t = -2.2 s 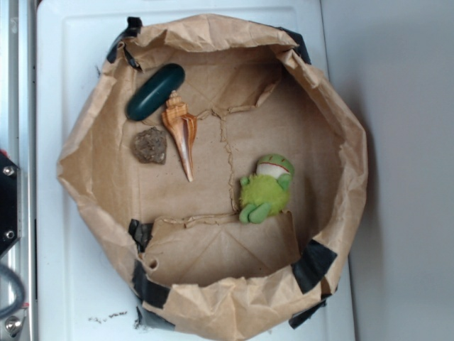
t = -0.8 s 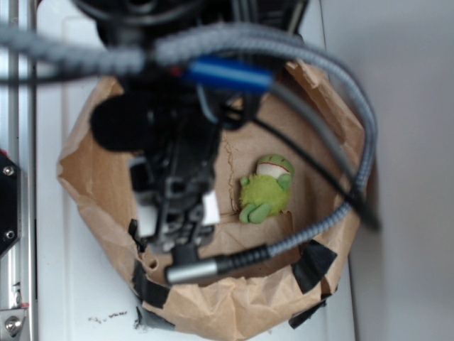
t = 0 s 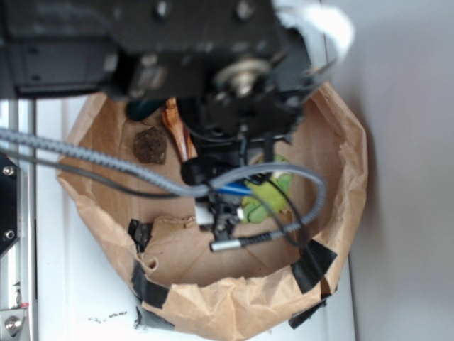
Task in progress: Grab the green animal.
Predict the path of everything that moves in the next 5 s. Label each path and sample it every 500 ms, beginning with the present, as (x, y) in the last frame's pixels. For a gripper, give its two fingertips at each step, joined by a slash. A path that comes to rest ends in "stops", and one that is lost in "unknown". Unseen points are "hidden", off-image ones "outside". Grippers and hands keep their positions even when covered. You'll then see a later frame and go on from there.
green plush frog: (266, 189) (266, 189) (266, 189) (271, 192) (271, 193) (260, 189) (257, 188) (257, 189) (257, 190) hidden hidden
black robot gripper: (224, 222)/(223, 162) (237, 233)/(235, 182) (270, 254)/(268, 199) (299, 249)/(297, 195) (286, 242)/(284, 189) (246, 221)/(242, 165) (225, 206)/(222, 145) (229, 226)/(228, 169) (235, 247)/(233, 194) (236, 264)/(234, 204) (238, 281)/(236, 213)

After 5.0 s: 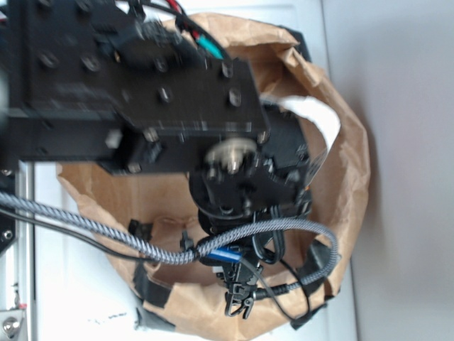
green plush frog: hidden hidden (265, 193) (264, 194) (262, 192) (259, 186) (254, 185) (260, 187) (261, 188) (261, 188) (266, 185)
black robot gripper: (238, 281)/(236, 213) (272, 250)/(263, 184) (299, 226)/(284, 167) (303, 223)/(292, 170) (300, 222)/(295, 176) (299, 214)/(295, 177) (256, 221)/(254, 173) (164, 244)/(164, 180) (200, 236)/(195, 172) (258, 225)/(245, 165) (277, 227)/(258, 174)

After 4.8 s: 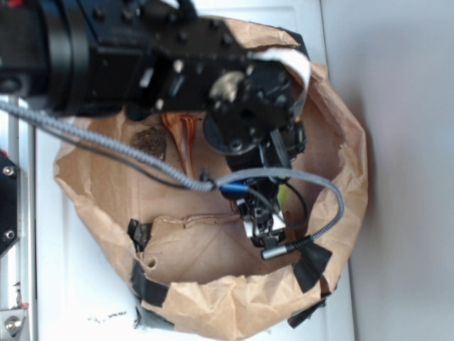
green plush frog: (261, 188) (273, 180) (240, 182) (205, 185) (205, 185) (205, 185) (205, 185) (205, 185) (205, 185) (206, 186) (214, 194)
black robot gripper: (264, 229)/(248, 174) (296, 225)/(275, 174) (314, 220)/(294, 172) (317, 219)/(297, 172) (273, 229)/(248, 180) (230, 240)/(198, 188) (186, 250)/(149, 195) (205, 238)/(170, 185) (224, 212)/(193, 167) (231, 223)/(202, 182) (232, 222)/(209, 187)

